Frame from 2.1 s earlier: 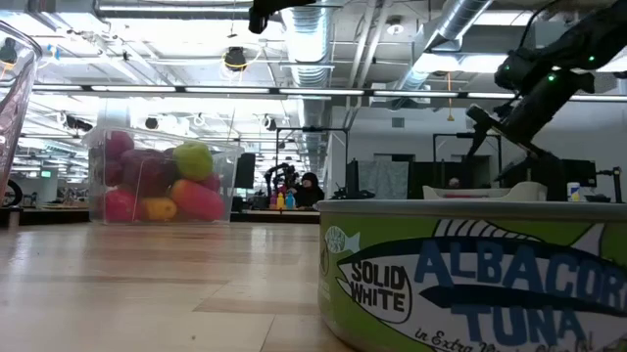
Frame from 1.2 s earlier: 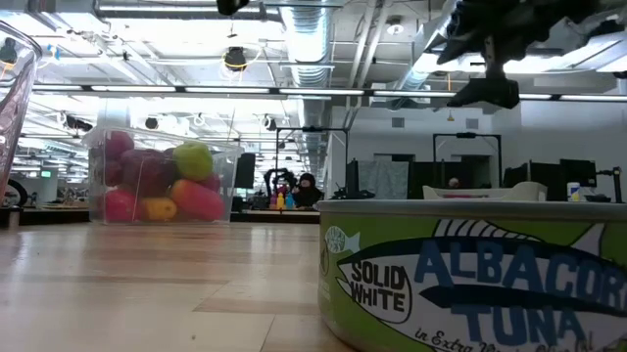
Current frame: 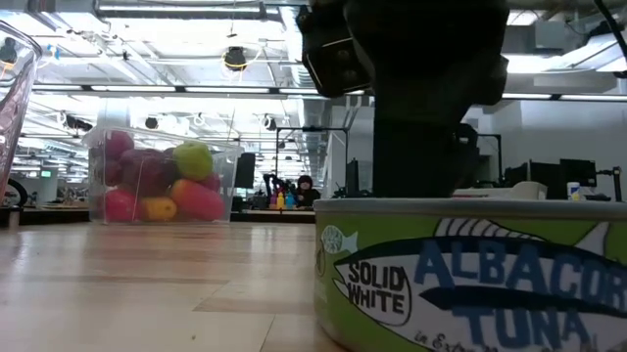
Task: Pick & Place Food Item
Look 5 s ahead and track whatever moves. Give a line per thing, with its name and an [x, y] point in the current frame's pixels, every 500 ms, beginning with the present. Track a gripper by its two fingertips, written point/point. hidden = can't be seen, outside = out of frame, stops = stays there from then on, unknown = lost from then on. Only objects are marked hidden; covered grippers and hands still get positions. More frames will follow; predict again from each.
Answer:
green tuna can: [487, 282] [475, 241] [418, 210] [377, 243] [385, 246] [384, 246] [381, 246] [411, 239] [444, 227] [465, 181] [457, 158]
robot's right gripper: [395, 220]/[412, 248] [437, 241]/[437, 241] [478, 254]/[478, 254] [392, 84]/[394, 89] [371, 186]/[394, 200] [394, 216]/[402, 226] [401, 241]/[401, 241] [413, 228]/[413, 228] [443, 202]/[443, 202] [478, 162]/[478, 162] [468, 138]/[468, 138]

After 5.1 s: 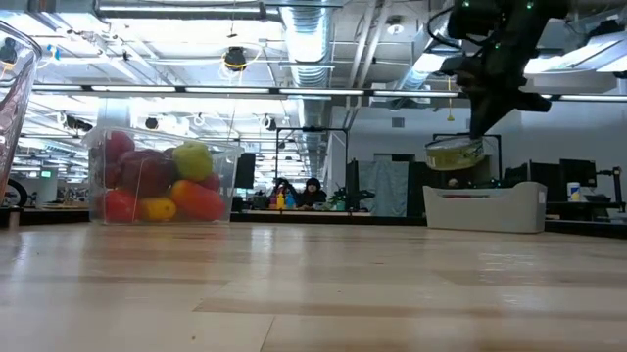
green tuna can: [455, 154] [473, 167] [492, 181] [499, 189] [503, 195] stops
robot's right gripper: [471, 138]/[471, 138] [503, 140]/[503, 140] [517, 166]/[517, 166] [529, 175]/[529, 175] [531, 183]/[532, 183] [503, 144]/[520, 149] outside outside outside outside outside

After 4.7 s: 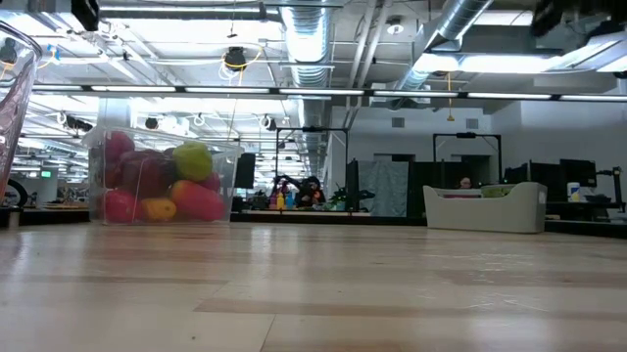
robot's left gripper: outside outside [155, 38]/[155, 38] [144, 53]/[144, 53] [145, 71]/[145, 71] stops
robot's right gripper: outside [514, 22]/[514, 22] [510, 39]/[510, 39] [505, 67]/[505, 67] [503, 78]/[502, 79] stops

